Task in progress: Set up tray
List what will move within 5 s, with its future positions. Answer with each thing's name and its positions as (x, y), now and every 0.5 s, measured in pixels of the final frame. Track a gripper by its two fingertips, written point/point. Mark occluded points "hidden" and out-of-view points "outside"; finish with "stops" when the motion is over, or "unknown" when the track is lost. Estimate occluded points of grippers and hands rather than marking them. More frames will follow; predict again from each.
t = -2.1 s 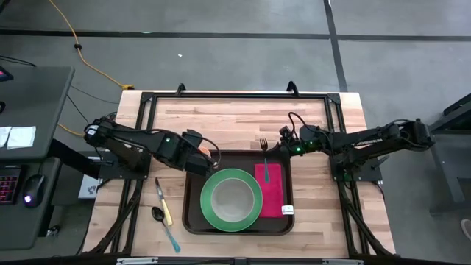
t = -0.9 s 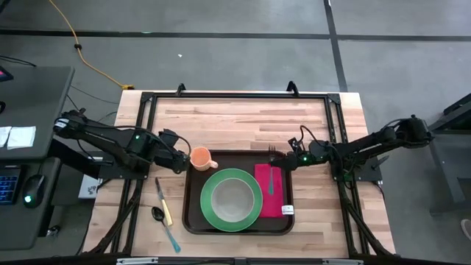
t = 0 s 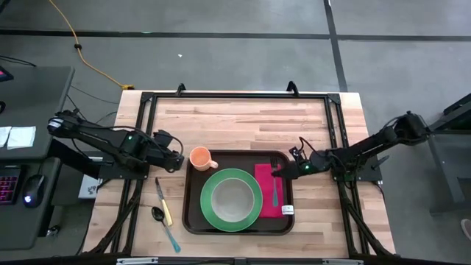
fork with teal handle: (274, 183) (274, 183) (274, 183) (274, 183) (274, 184) (272, 187) (270, 190) stops
robot's left gripper: (169, 150)/(180, 156) (164, 148)/(175, 153) (164, 144)/(175, 150) (170, 139)/(180, 147) stops
robot's right gripper: (271, 175)/(271, 175) (271, 176)/(271, 176) (271, 175)/(271, 175) (271, 175)/(271, 175) (271, 175)/(271, 175) (269, 178)/(269, 178) (267, 184)/(267, 184) stops

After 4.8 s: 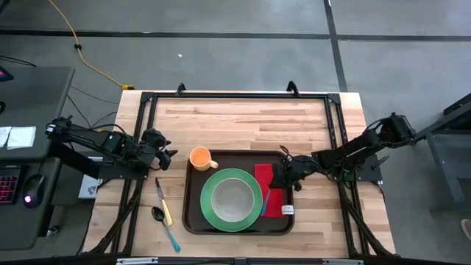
robot's right gripper: (268, 187)/(268, 187) (269, 186)/(269, 186) (269, 185)/(269, 185) (269, 185)/(269, 185) (270, 186)/(270, 186) (270, 186)/(271, 187) (270, 185)/(272, 185) (270, 184)/(272, 185) (271, 185)/(273, 186) (272, 184)/(274, 185) (276, 179)/(277, 180)

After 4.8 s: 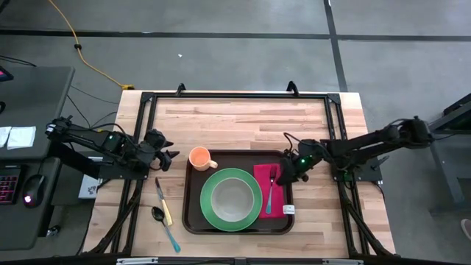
robot's right gripper: (276, 183)/(277, 184) (274, 172)/(275, 173) (272, 167)/(273, 168) (271, 164)/(273, 165) (274, 164)/(276, 164) (272, 171)/(274, 171) (272, 183)/(275, 182) (272, 186)/(275, 185) (271, 185)/(274, 184) stops

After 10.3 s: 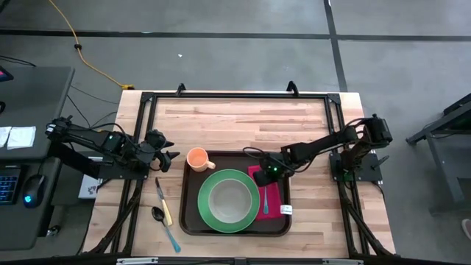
robot's left gripper: (174, 144)/(180, 153) (175, 143)/(180, 153) (175, 144)/(180, 154) (175, 149)/(180, 158) (176, 152)/(180, 162) (176, 151)/(180, 161) (162, 155)/(167, 167) (155, 164)/(159, 176) (156, 169)/(162, 181) (163, 187)/(173, 196) (162, 197)/(174, 205)
robot's right gripper: (262, 184)/(265, 183) (263, 182)/(265, 181) (264, 174)/(267, 173) (272, 166)/(275, 164) (277, 157)/(281, 156) (287, 141)/(291, 139) (299, 127)/(302, 126) (309, 126)/(313, 124) (312, 129)/(315, 128) stops

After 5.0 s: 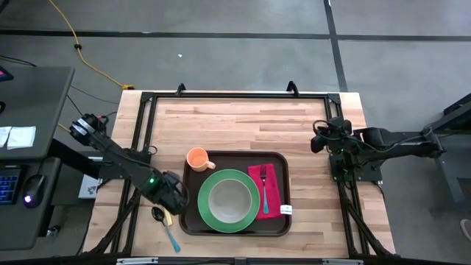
robot's left gripper: (162, 197)/(174, 205) (161, 201)/(174, 206) (163, 199)/(175, 205) (167, 205)/(180, 210) (171, 218)/(183, 222) (166, 228)/(178, 233) (160, 234)/(173, 240) (161, 233)/(174, 239) (160, 230)/(172, 236) (159, 227)/(171, 232) (164, 228)/(172, 231)
robot's right gripper: (314, 130)/(317, 128) (314, 130)/(317, 128) (314, 130)/(317, 128) (314, 130)/(317, 128) (314, 130)/(317, 128) (312, 132)/(315, 130) (311, 133)/(314, 131) (310, 136)/(312, 134) (307, 137)/(309, 134) stops

